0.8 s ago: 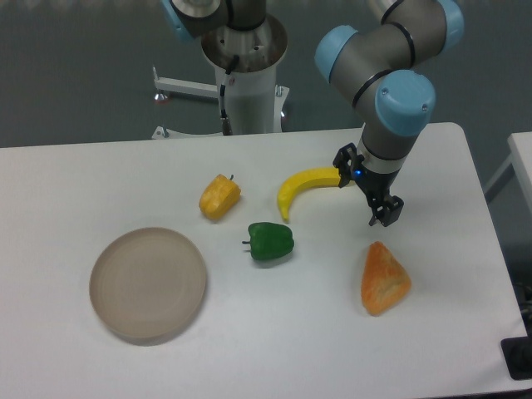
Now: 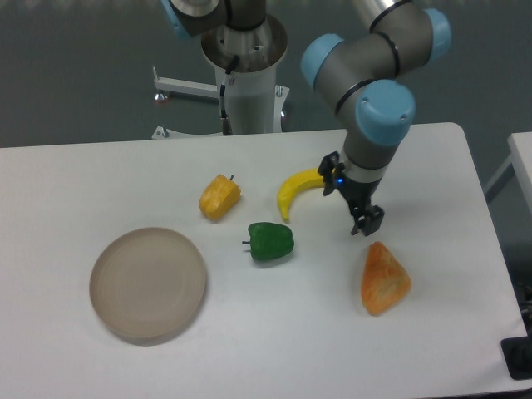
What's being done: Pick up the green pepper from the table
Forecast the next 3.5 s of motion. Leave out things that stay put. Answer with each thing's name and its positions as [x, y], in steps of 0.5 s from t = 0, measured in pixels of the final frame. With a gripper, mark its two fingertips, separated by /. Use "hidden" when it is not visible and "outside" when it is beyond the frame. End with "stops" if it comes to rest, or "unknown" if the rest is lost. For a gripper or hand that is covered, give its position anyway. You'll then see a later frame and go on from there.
green pepper: [270, 241] [270, 241] [270, 241] [270, 241] [279, 238] [307, 228] [334, 218] [352, 211]
robot gripper: [362, 231]/[327, 191] [329, 243]/[299, 206] [296, 256]/[272, 220] [279, 261]/[261, 228] [286, 257]/[272, 225] [320, 245]/[298, 212] [353, 233]/[324, 200] [375, 225]/[341, 192]

